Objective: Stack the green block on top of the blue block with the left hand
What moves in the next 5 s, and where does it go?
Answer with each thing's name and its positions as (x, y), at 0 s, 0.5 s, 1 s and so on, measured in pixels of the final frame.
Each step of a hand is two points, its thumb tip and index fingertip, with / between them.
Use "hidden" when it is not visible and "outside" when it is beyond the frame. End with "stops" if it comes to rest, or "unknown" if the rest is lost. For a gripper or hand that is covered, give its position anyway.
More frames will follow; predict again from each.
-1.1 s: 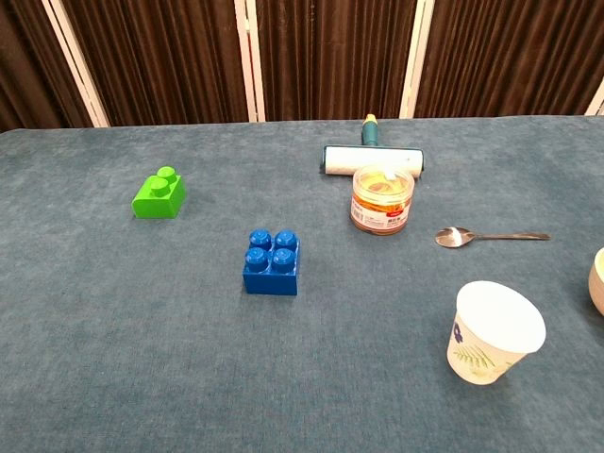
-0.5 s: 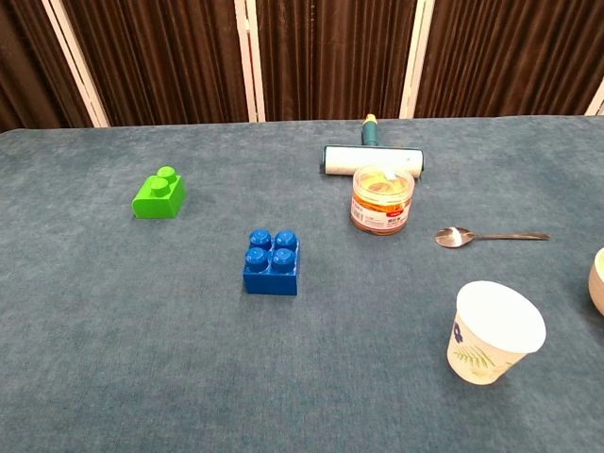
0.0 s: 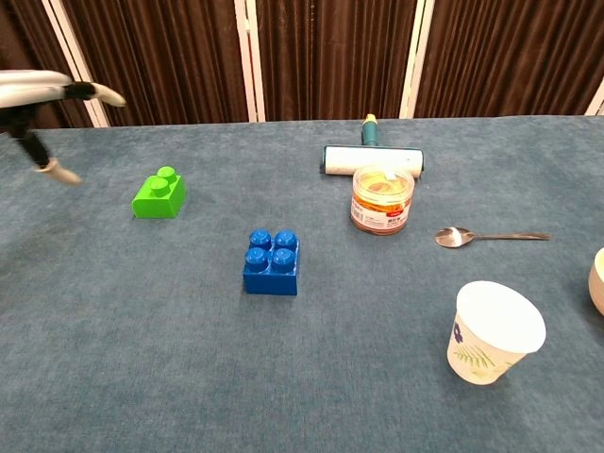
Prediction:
green block: (159, 194) (159, 194) (159, 194) (164, 193) (201, 194) (247, 202) (257, 224) (264, 232) (269, 241) stops
robot hand: (78, 181)/(124, 104) (137, 194)/(174, 131) (142, 207)/(174, 156) (156, 206)/(176, 166) (191, 209)/(214, 166) (232, 220)/(266, 171) (245, 242)/(277, 193) (254, 249)/(282, 202) (259, 258)/(287, 211) (259, 254)/(292, 199) (250, 225)/(306, 140)

